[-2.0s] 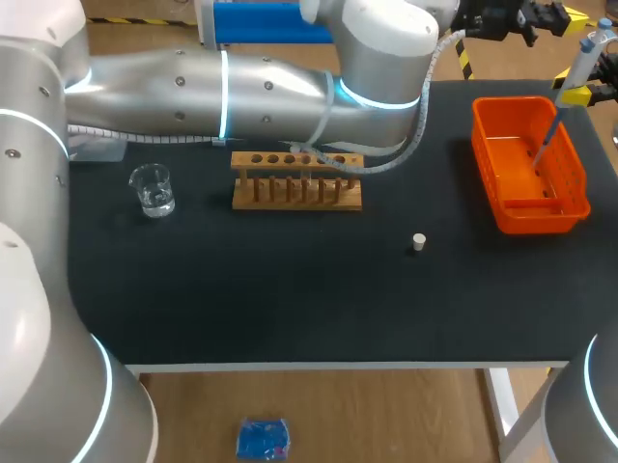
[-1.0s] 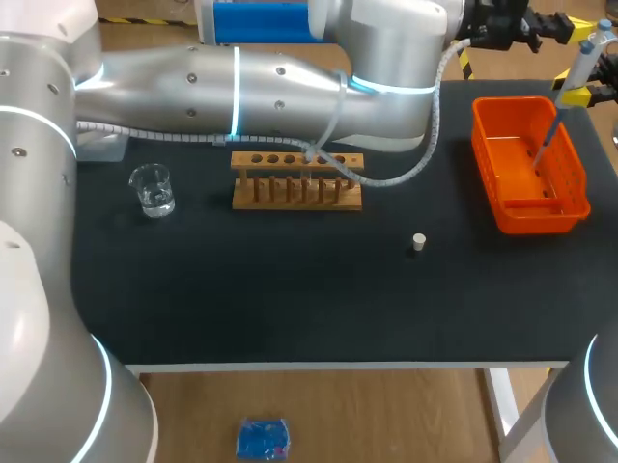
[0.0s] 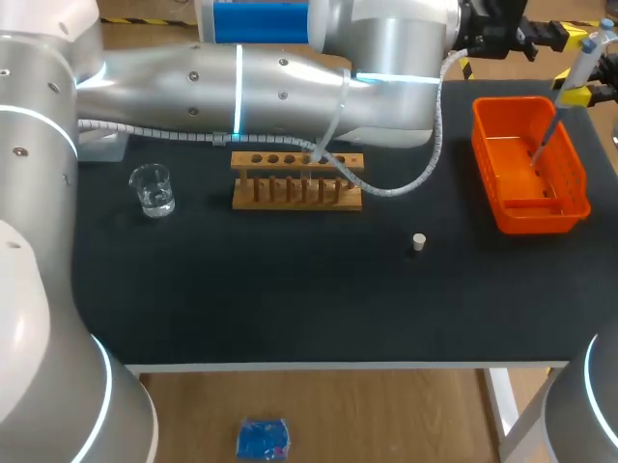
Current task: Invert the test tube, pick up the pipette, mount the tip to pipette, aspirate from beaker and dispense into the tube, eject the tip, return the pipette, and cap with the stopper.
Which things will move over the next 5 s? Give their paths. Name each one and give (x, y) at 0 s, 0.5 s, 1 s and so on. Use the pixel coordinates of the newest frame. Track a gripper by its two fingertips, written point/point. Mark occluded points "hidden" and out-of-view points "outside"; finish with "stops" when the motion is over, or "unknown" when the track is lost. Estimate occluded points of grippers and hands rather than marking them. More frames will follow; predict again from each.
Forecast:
clear pipette tip: (536, 154) (536, 154) (536, 155) (536, 156) (537, 158) (537, 162) (537, 167) (538, 173) stops
robot's left gripper: (587, 35)/(587, 35) (590, 21)/(590, 21) (596, 24)/(596, 24) (598, 30)/(598, 30) (597, 36)/(597, 36) (594, 44)/(594, 44) (592, 31)/(592, 31) (584, 5)/(594, 19) (539, 4)/(561, 37) (507, 19)/(521, 53) (476, 34)/(485, 67)

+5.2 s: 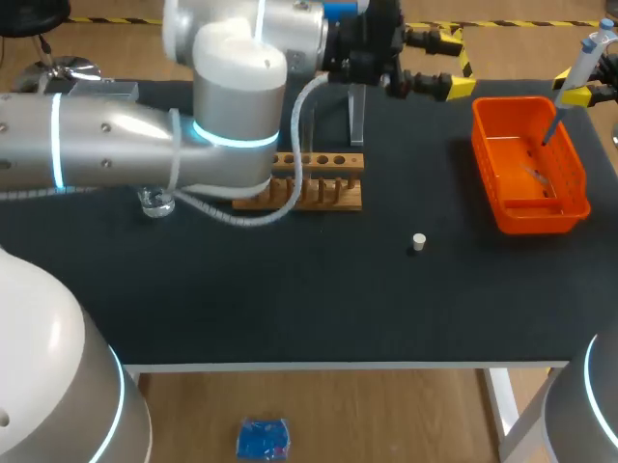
white and blue pipette: (578, 76) (578, 76) (578, 76) (578, 76) (578, 76) (575, 77) (572, 78) (540, 83) (483, 97) (437, 112) (417, 117)
robot's left gripper: (464, 50)/(475, 83) (431, 80)/(446, 117) (389, 97)/(406, 135) (368, 93)/(383, 132) (362, 89)/(378, 129) stops
robot's right gripper: (558, 96)/(551, 86) (558, 96)/(551, 86) (558, 96)/(551, 86) (558, 96)/(551, 86) (558, 96)/(551, 86) (558, 96)/(551, 86) (558, 97)/(551, 87) (528, 101)/(519, 91) (460, 121)/(452, 110) (413, 137)/(407, 126) (393, 140)/(389, 128)

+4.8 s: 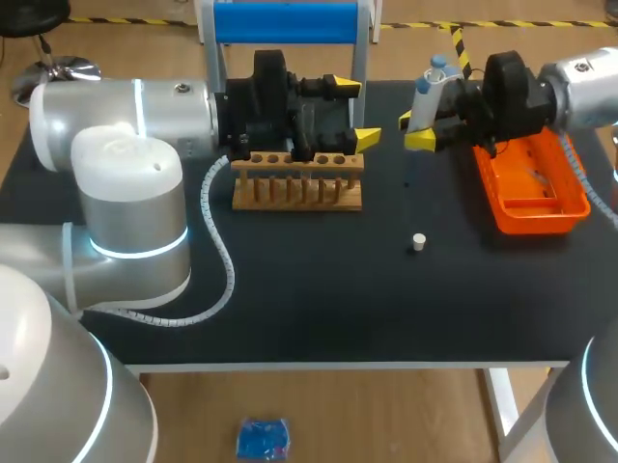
white and blue pipette: (425, 116) (405, 120) (385, 124) (365, 128) (363, 129) stops
robot's left gripper: (362, 90)/(380, 130) (363, 90)/(380, 130) (363, 90)/(380, 130) (363, 90)/(380, 130) (367, 99)/(375, 119) stops
robot's right gripper: (402, 139)/(397, 126) (377, 149)/(374, 138) (355, 149)/(351, 137) (342, 147)/(339, 136) (338, 147)/(334, 135) (337, 149)/(333, 137) (349, 160)/(336, 124) (404, 133)/(392, 95) (389, 90)/(389, 55) (347, 58)/(353, 28) (338, 51)/(347, 23)

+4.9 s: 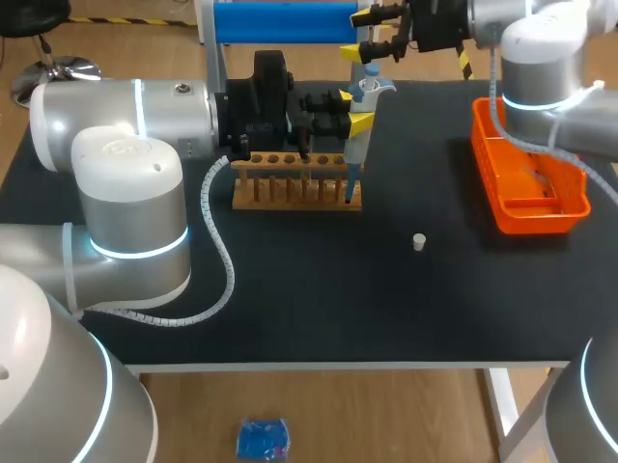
white and blue pipette: (360, 130) (360, 130) (345, 122) (278, 95) (193, 76) (201, 62) (209, 49) (214, 41) hidden hidden hidden
robot's left gripper: (368, 104)/(373, 115) (368, 104)/(373, 115) (356, 99)/(361, 109) (281, 67)/(286, 76) (196, 51)/(201, 58) (187, 30)/(195, 34) (200, 15)/(210, 18) (219, 8)/(230, 10) (229, 6)/(241, 7) (234, 9)/(246, 9) (232, 10)/(245, 11)

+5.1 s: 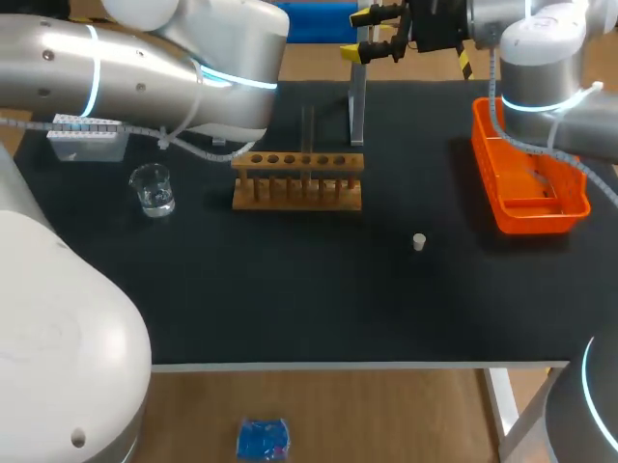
robot's left gripper: (231, 10)/(243, 11) (226, 13)/(238, 13) (228, 16)/(240, 16) (229, 22)/(243, 22) (215, 20)/(258, 20) (221, 7)/(266, 10) (238, 2)/(279, 18) (253, 61)/(279, 89) (245, 85)/(269, 110) (258, 100)/(285, 122) (263, 101)/(293, 124)

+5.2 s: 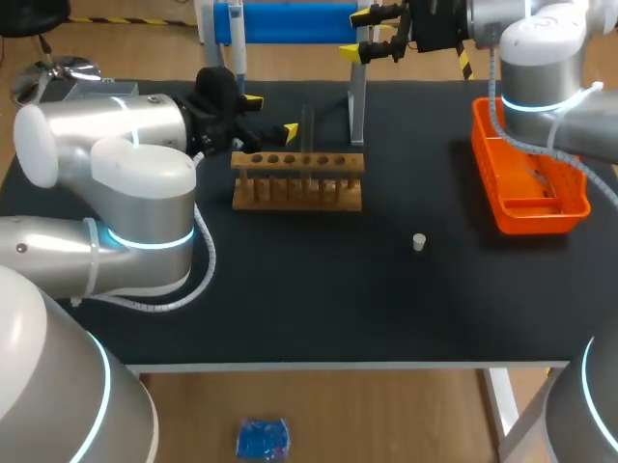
robot's right gripper: (338, 51)/(347, 23) (338, 51)/(347, 23) (365, 74)/(372, 44) (435, 135)/(441, 102) (470, 204)/(474, 166) (452, 250)/(456, 212) (431, 257)/(435, 220) (417, 254)/(421, 226) (413, 249)/(417, 229) (410, 249)/(414, 232) (410, 248)/(413, 234)

